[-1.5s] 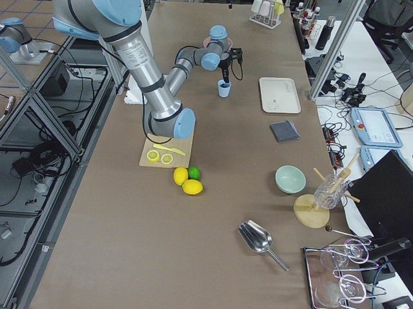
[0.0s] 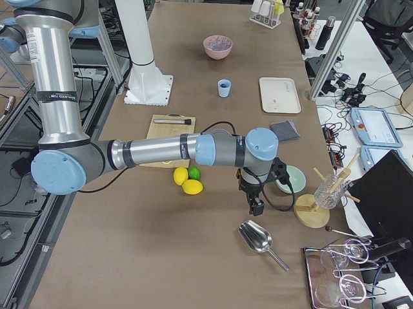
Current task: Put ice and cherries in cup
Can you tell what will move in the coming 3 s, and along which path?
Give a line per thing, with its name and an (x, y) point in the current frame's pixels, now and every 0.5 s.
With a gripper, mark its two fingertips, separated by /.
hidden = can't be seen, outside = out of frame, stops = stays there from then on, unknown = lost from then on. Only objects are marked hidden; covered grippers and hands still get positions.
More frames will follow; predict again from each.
robot's right gripper: (242, 191)/(252, 213) (231, 205)/(240, 228) (229, 206)/(237, 229) (229, 205)/(238, 228) (230, 201)/(239, 224) (231, 199)/(240, 222) (233, 194)/(243, 215)

